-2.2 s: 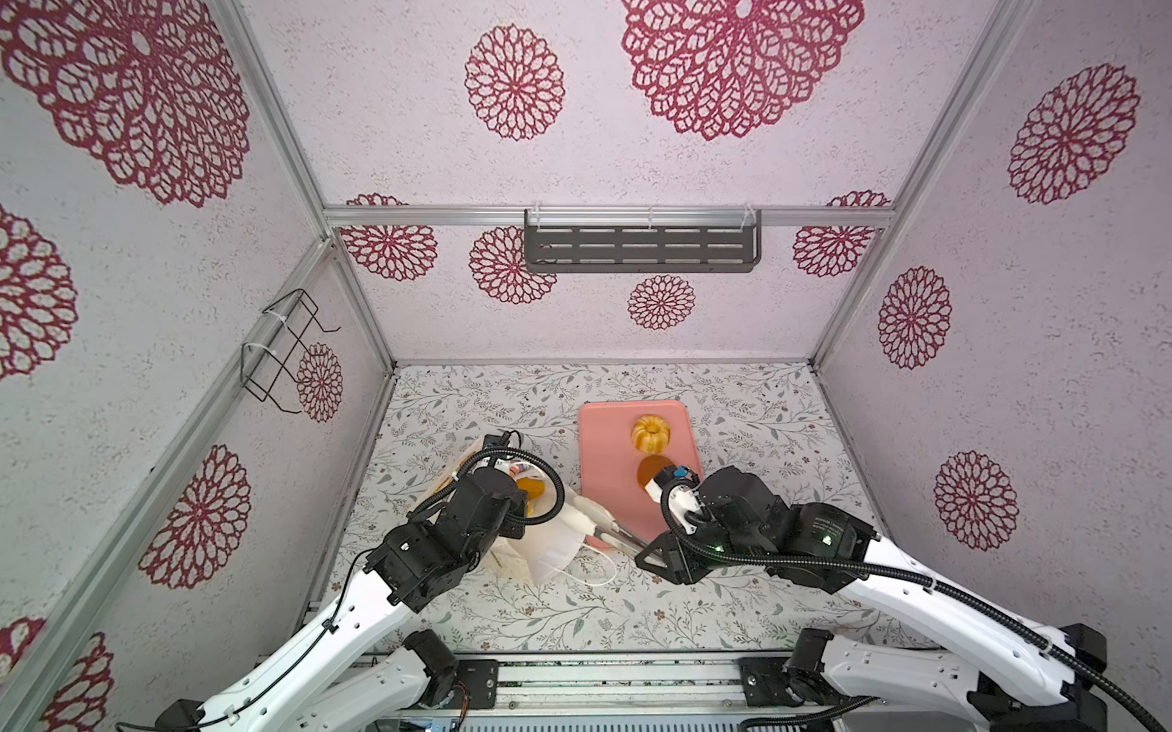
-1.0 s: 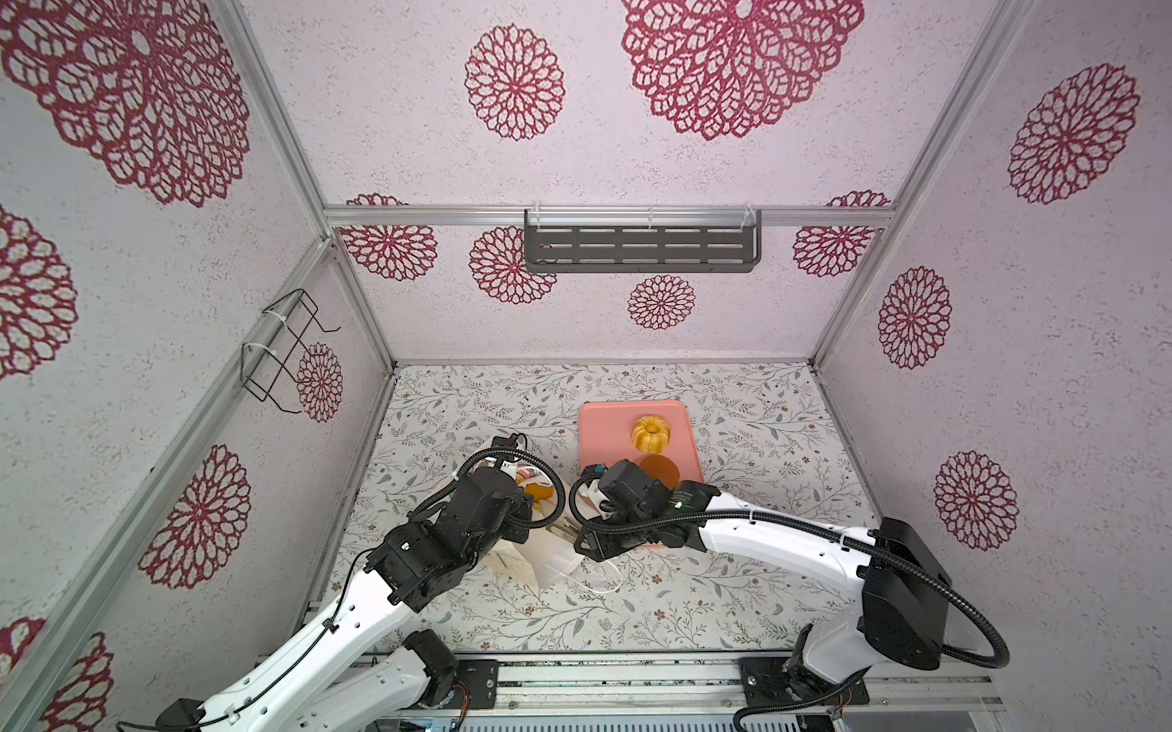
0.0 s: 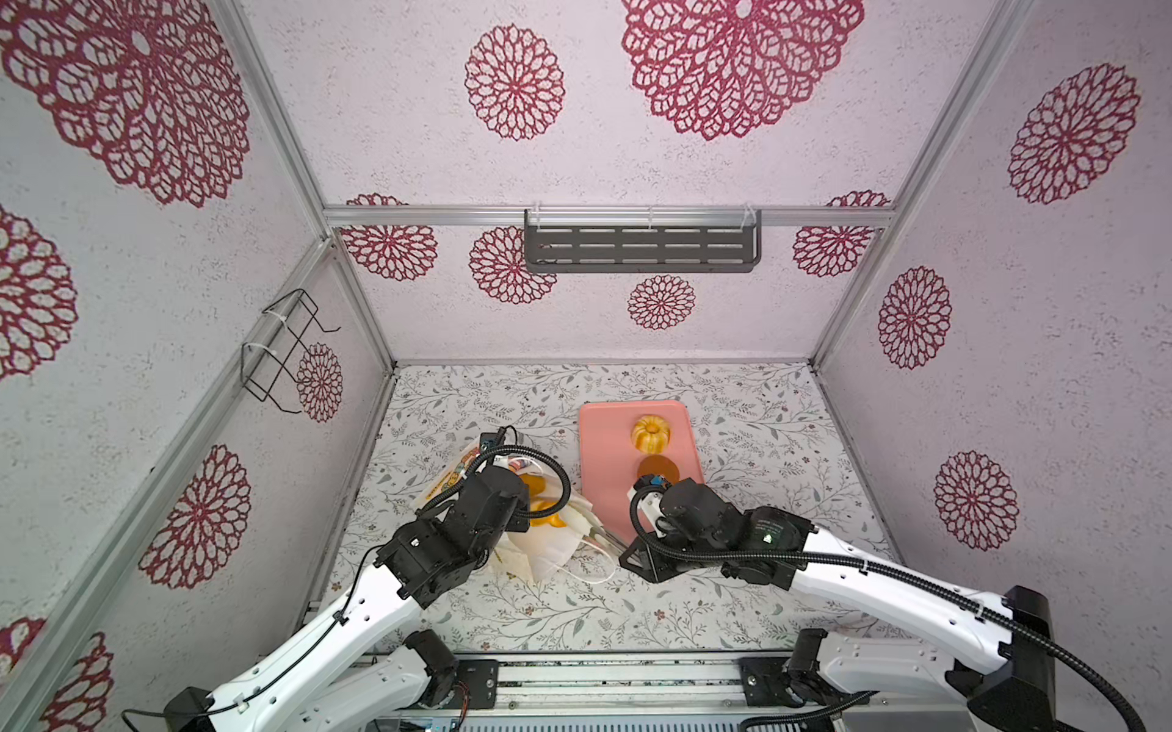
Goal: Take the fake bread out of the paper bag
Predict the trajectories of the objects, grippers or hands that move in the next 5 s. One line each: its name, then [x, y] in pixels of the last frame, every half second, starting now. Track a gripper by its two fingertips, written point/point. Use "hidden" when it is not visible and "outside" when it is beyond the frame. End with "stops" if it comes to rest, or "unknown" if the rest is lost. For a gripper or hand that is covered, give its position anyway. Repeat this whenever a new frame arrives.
paper bag: [505, 516] [489, 502] [474, 494] [469, 494] [467, 497] [467, 498] [465, 501] stops
long twisted bread: [526, 514] [548, 499] [579, 474] [662, 430] [713, 429] [712, 434] [690, 444] [674, 442] stops
robot's left gripper: [512, 484]/[513, 484] [496, 477]/[498, 477] [476, 468]/[477, 467] [479, 466]/[481, 465] [478, 472]/[480, 472] [479, 476]/[480, 476] [477, 479]/[478, 479] stops
robot's right gripper: [621, 564]/[631, 560] [647, 558]/[657, 555] [674, 552]/[684, 551] [717, 532]/[725, 537] [739, 528]/[744, 537] [723, 518]/[729, 528] [703, 513]/[709, 522] [683, 509]/[689, 518] [689, 517]/[697, 533] [688, 511]/[695, 517] [634, 477]/[642, 480]

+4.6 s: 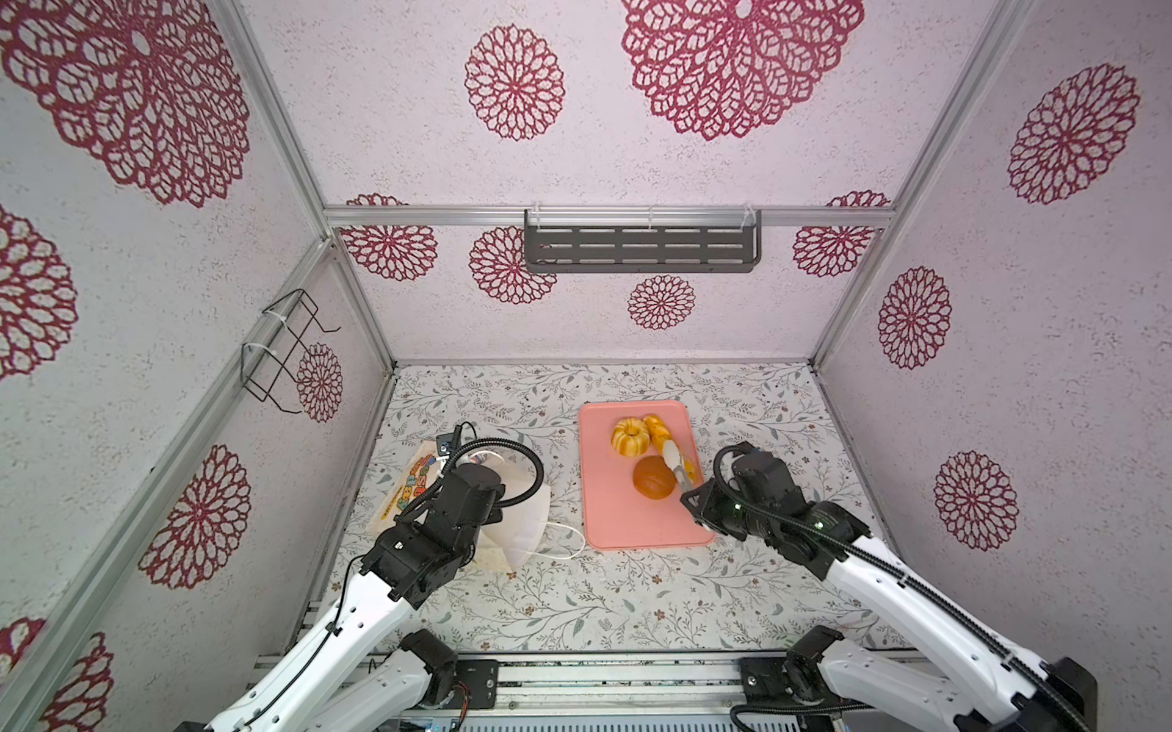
paper bag: [461, 507] [461, 508] [464, 512] [469, 517] [473, 522] [486, 522] [505, 522] [509, 520] [507, 520] [505, 522] [490, 516]
robot's left gripper: [473, 481]/[474, 481] [469, 483]/[470, 483] [470, 483]/[471, 483] [471, 484]/[473, 483] [476, 485]/[478, 485] [493, 488]/[495, 488] [512, 496]/[513, 496] [517, 497]/[518, 497] [515, 495]/[517, 496] [512, 493]/[513, 494] [484, 479]/[485, 478]
robot's right gripper: [682, 500]/[690, 505] [624, 476]/[632, 479] [618, 467]/[626, 469] [642, 468]/[651, 470] [645, 477]/[654, 478] [623, 569]/[630, 565] [590, 584]/[601, 579] [566, 565]/[583, 558] [558, 567]/[571, 562] [551, 569]/[558, 566] [600, 561]/[608, 556]

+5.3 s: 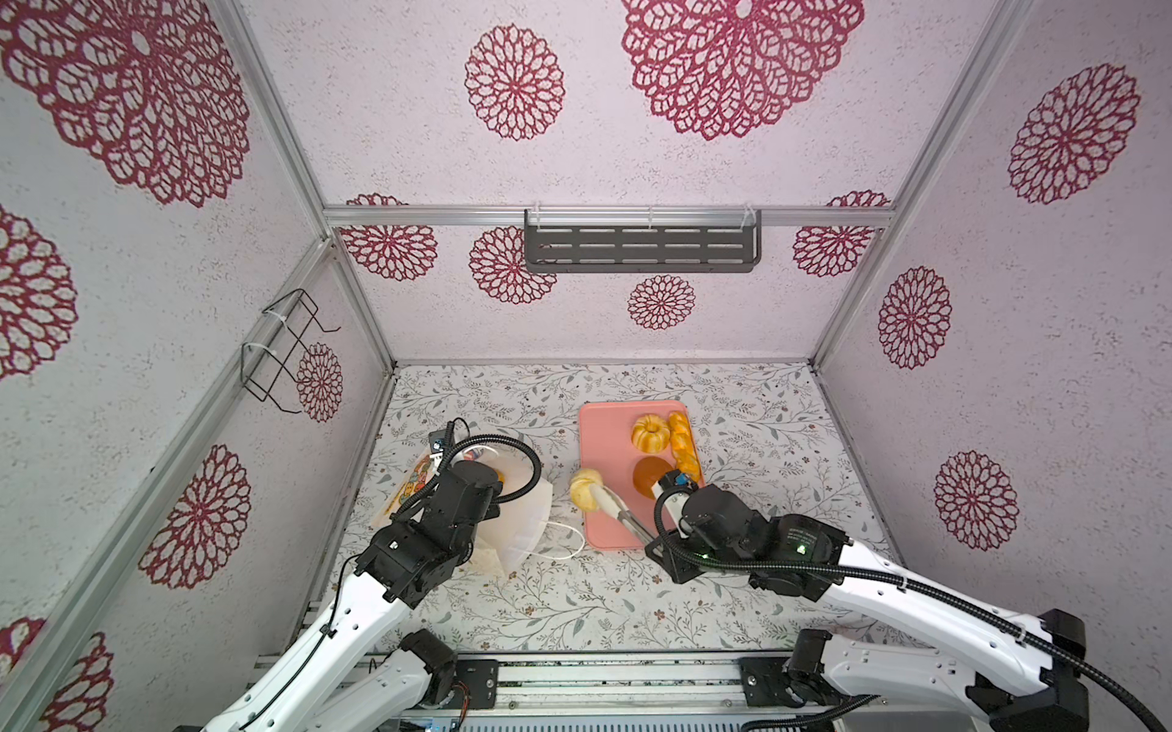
paper bag: [465, 512] [457, 514] [454, 517] [453, 519] [449, 523] [449, 523] [448, 525] [447, 527] [452, 530] [460, 531] [462, 531]
pale round roll: [586, 489] [631, 445] [617, 442] [609, 449] [607, 455] [609, 459] [611, 461] [612, 459] [620, 441] [632, 433] [632, 432]
robot's left gripper: [468, 477]/[469, 476] [459, 483]/[460, 483] [451, 487]/[453, 486] [451, 488]/[452, 488] [449, 492]/[450, 491] [449, 494]/[450, 494] [450, 495]/[451, 495] [446, 498]/[448, 498] [457, 498]/[458, 498] stops
robot's right gripper: [649, 551]/[658, 547] [671, 494]/[681, 490] [644, 489]/[653, 483] [633, 508]/[645, 498] [640, 522]/[653, 511] [642, 529]/[655, 519] [638, 514]/[649, 510] [624, 507]/[634, 504] [627, 481]/[637, 479] [637, 486]/[647, 485] [620, 536]/[630, 532]

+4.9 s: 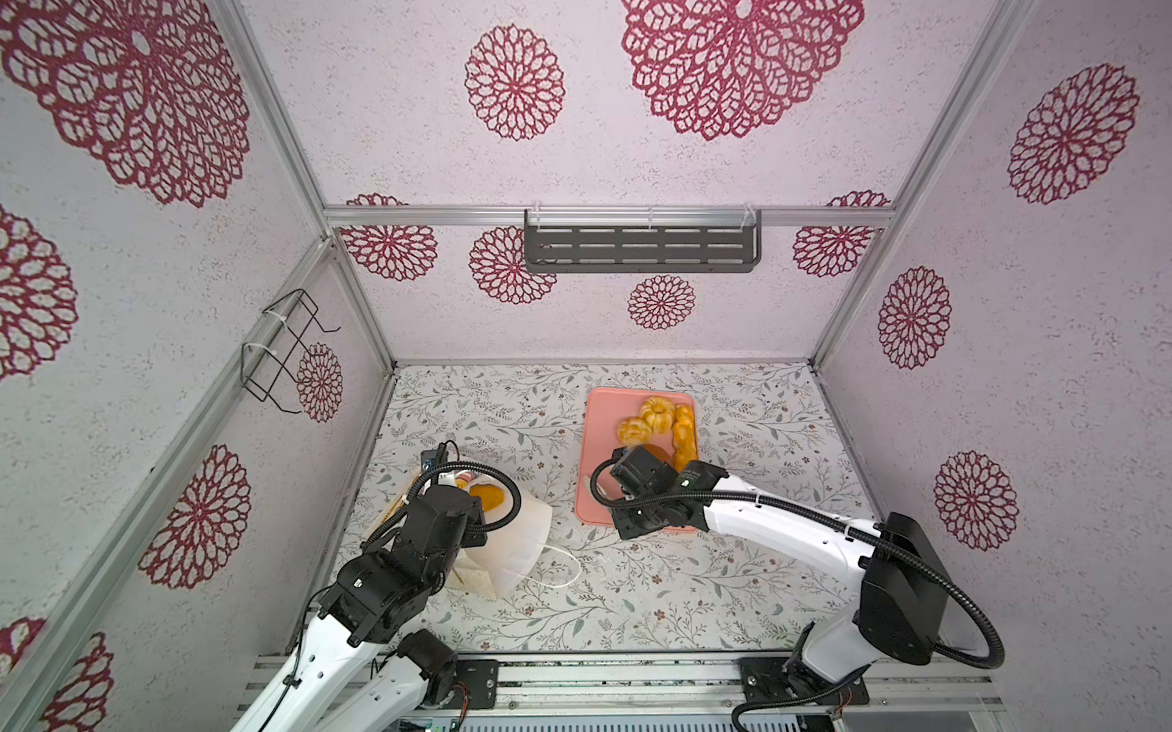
paper bag: [461, 531] [462, 531] [463, 531] [481, 529] [496, 530] [496, 529] [493, 529] [490, 527] [487, 529] stops
robot's left gripper: [466, 497]/[467, 497] [465, 498]/[466, 498] [466, 498]/[467, 498] [482, 496]/[483, 496] [497, 501]/[498, 501] [499, 500]/[500, 501] [499, 501]/[500, 501] [496, 500]/[498, 501] [489, 498]/[491, 499] stops
robot's right gripper: [618, 522]/[628, 520] [639, 556]/[650, 553] [661, 586]/[672, 582] [644, 577]/[653, 571] [581, 607]/[590, 600] [556, 570]/[571, 563] [532, 574]/[548, 567] [513, 554]/[530, 548] [537, 572]/[546, 568] [548, 581]/[557, 576] [512, 600]/[520, 595]

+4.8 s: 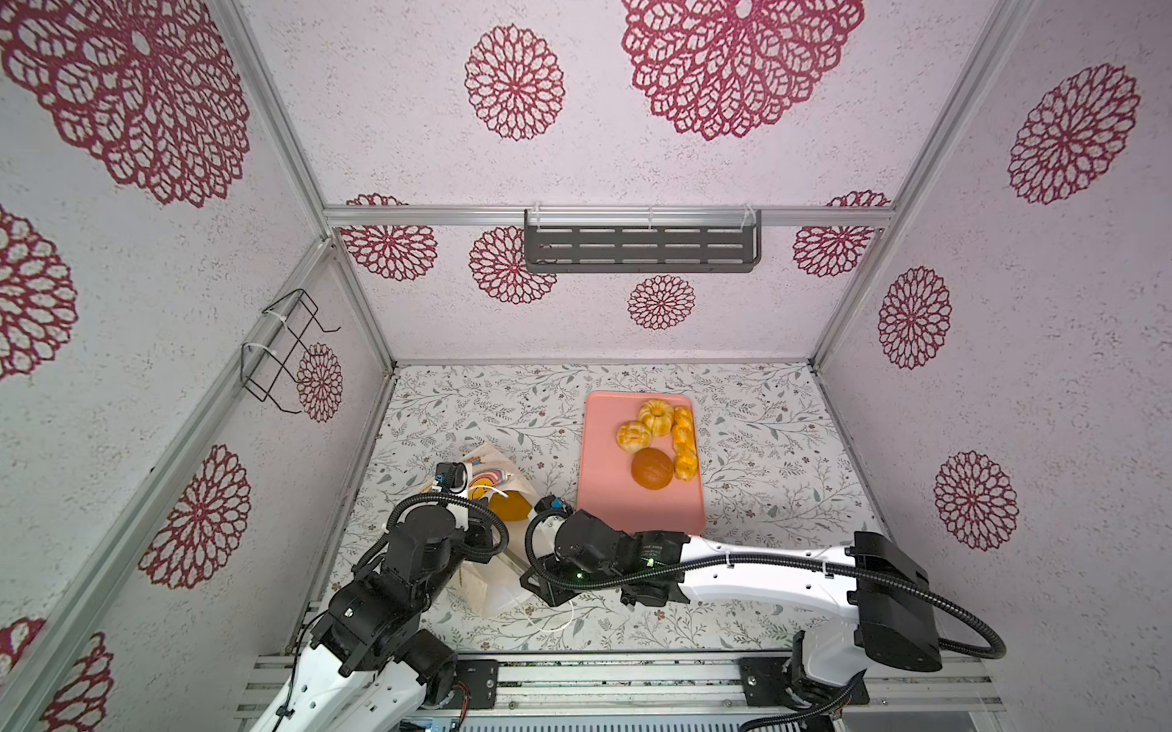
robot's right gripper: [523, 583]/[531, 579] [510, 601]/[524, 593] [507, 587]/[524, 578] [513, 585]/[530, 576] [521, 582]/[539, 574] [519, 581]/[529, 577] [536, 583]/[545, 579] [556, 589]/[565, 585] [567, 591]/[577, 588] [558, 591]/[570, 588] [539, 589]/[557, 584]

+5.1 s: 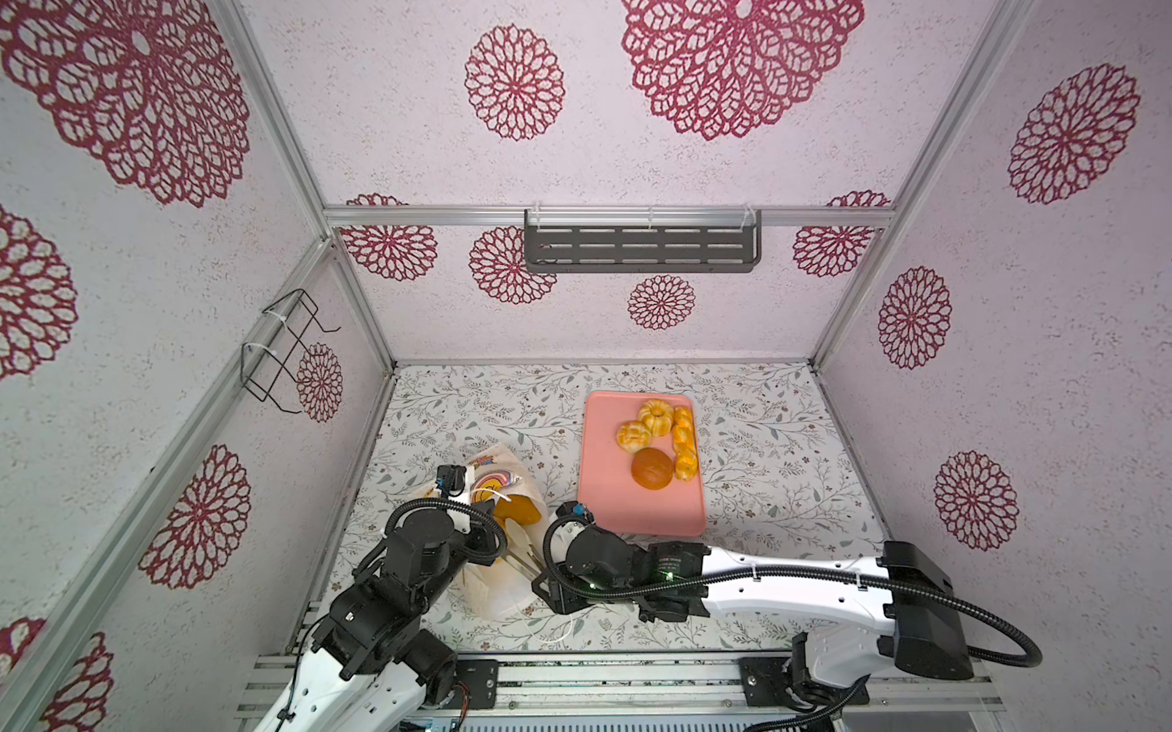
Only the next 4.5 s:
paper bag: [482, 531] [482, 528] [475, 523] [464, 518] [461, 520] [458, 524] [457, 527] [458, 530] [465, 534] [471, 531]
large fluted ring bread: hidden hidden [497, 552] [523, 537] [567, 493] [601, 473] [609, 473] stops
robot's left gripper: [493, 503]/[494, 504] [494, 507]/[495, 507] [489, 501]/[490, 501] [471, 491]/[472, 491] [466, 488]/[467, 488] [461, 494]/[463, 494] [461, 498]/[462, 498] [464, 498]/[465, 498] [469, 506]/[471, 506] [476, 506]/[478, 506]
robot's right gripper: [534, 587]/[552, 582] [531, 590]/[544, 587] [560, 587]/[572, 583] [593, 606]/[605, 600] [638, 548]/[650, 545] [648, 511]/[661, 509] [645, 513]/[657, 511] [650, 513]/[669, 510] [639, 537]/[652, 533] [584, 615]/[594, 606]

